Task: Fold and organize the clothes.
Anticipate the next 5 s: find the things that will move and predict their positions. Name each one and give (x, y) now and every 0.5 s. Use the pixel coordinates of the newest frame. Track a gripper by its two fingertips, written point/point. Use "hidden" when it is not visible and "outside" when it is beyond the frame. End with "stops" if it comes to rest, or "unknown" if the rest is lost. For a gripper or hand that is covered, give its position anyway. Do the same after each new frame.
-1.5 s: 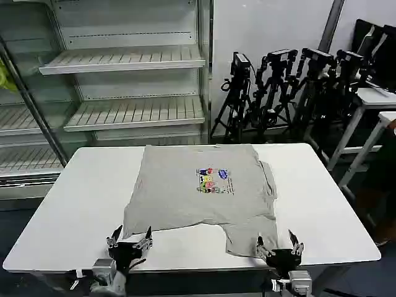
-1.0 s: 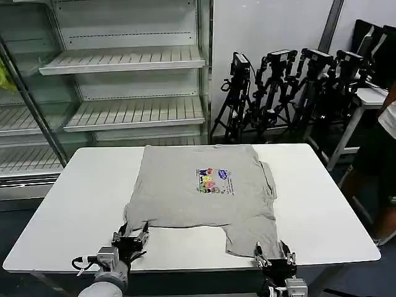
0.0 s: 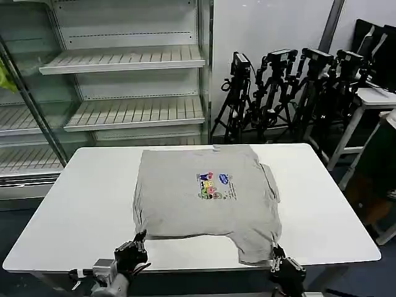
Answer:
gray printed T-shirt: (209, 199) (208, 195) (207, 191) (207, 187) (207, 186) (207, 187) (207, 187) (208, 188) (208, 196) (208, 206) (206, 209)
robot's left gripper: (144, 229)/(144, 229) (137, 228)/(138, 229) (142, 224)/(143, 224) (137, 205)/(151, 208) (135, 196)/(156, 202) (131, 200)/(153, 204) (141, 212)/(141, 212) (141, 216)/(142, 216) (141, 222)/(142, 222) (126, 240)/(151, 243) (113, 234)/(140, 238)
robot's right gripper: (279, 237)/(279, 237) (284, 222)/(284, 222) (276, 203)/(276, 203) (266, 188)/(266, 188) (249, 189)/(270, 186) (257, 194)/(279, 191) (271, 205)/(271, 205) (270, 211)/(270, 211) (276, 219)/(276, 219) (269, 232)/(294, 229) (270, 217)/(295, 214)

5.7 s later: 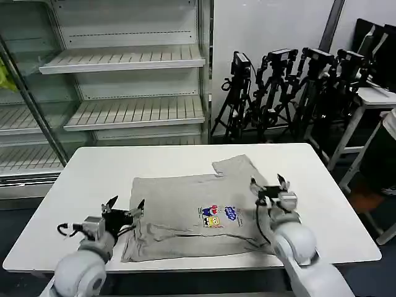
gray printed T-shirt: (203, 213) (202, 213) (202, 213) (202, 211) (202, 210) (201, 209) (203, 216) (205, 219) (207, 220) stops
robot's left gripper: (120, 196)/(142, 198) (127, 181)/(147, 182) (138, 176)/(138, 176) (137, 181)/(138, 181) (141, 179)/(141, 179) (136, 172)/(136, 172) (136, 183)/(136, 183) (134, 206)/(149, 208) (131, 210)/(152, 213) (118, 206)/(141, 204) (116, 225)/(138, 218)
robot's right gripper: (249, 167)/(269, 164) (243, 151)/(261, 149) (254, 159)/(254, 159) (253, 165)/(253, 165) (250, 152)/(250, 152) (254, 139)/(254, 139) (264, 159)/(264, 159) (259, 191)/(280, 189) (265, 199)/(287, 198) (276, 198)/(302, 197) (286, 205)/(314, 203)

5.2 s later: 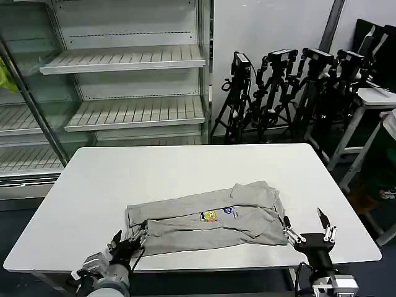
gray printed T-shirt: (208, 221) (208, 221) (209, 222) (200, 222) (161, 222) (176, 220) (189, 217) (196, 217) stops
robot's left gripper: (122, 229)/(143, 220) (135, 226)/(138, 224) (143, 226)/(146, 225) (132, 225)/(134, 223) (88, 210)/(90, 208) (104, 194)/(105, 191) (168, 189)/(168, 187) (200, 199)/(205, 183) (200, 196)/(206, 181) (148, 210)/(159, 198) (133, 219)/(147, 212)
robot's right gripper: (287, 209)/(316, 208) (287, 214)/(316, 213) (289, 215)/(319, 214) (290, 213)/(320, 213) (290, 213)/(320, 213) (291, 219)/(321, 219) (289, 224)/(318, 224) (286, 225)/(315, 225) (280, 224)/(308, 224) (267, 223)/(294, 222) (269, 221)/(295, 220)

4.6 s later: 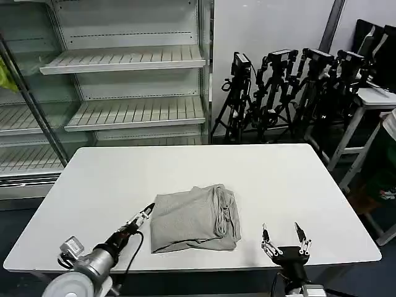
gray printed T-shirt: (196, 219) (196, 219) (197, 219) (198, 220) (192, 219) (161, 218) (141, 213) (130, 205) (149, 202) (190, 202) (202, 204)
robot's left gripper: (141, 212)/(153, 201) (135, 220)/(149, 213) (152, 218)/(164, 211) (171, 214)/(171, 214) (170, 210)/(170, 210) (155, 201)/(155, 201) (75, 180)/(75, 180) (109, 181)/(110, 181) (186, 196)/(187, 196) (217, 188)/(235, 186) (237, 172)/(256, 172)
robot's right gripper: (267, 222)/(293, 220) (270, 222)/(296, 220) (274, 223)/(301, 222) (277, 226)/(304, 225) (278, 226)/(306, 226) (278, 223)/(306, 223) (273, 219)/(301, 218) (277, 221)/(305, 221) (280, 231)/(309, 231) (279, 231)/(307, 232) (278, 224)/(306, 225)

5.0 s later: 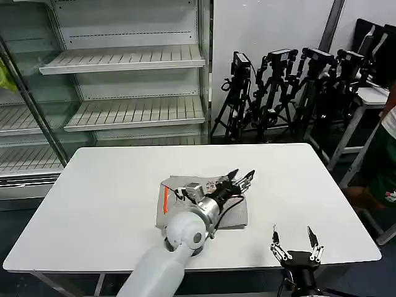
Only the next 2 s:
robot's left gripper: (237, 172)/(256, 172) (176, 164)/(197, 166) (132, 193)/(156, 195) (120, 203)/(146, 205) (117, 209)/(144, 211)
robot's right gripper: (278, 224)/(306, 225) (269, 219)/(297, 218) (267, 214)/(294, 213) (264, 212)/(291, 211) (261, 213)/(288, 211)

